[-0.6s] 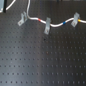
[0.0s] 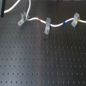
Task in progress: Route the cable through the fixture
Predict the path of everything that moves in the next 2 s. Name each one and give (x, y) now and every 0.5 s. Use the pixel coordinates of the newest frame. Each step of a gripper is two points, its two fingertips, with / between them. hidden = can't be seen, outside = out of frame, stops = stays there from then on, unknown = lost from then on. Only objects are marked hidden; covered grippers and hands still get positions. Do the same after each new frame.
white cable with colored bands: (40, 20) (38, 19) (37, 18) (37, 19) (38, 19)
robot gripper: outside (27, 6)/(29, 5) (26, 7)/(27, 6) (26, 5)/(27, 4) (26, 3)/(28, 1)

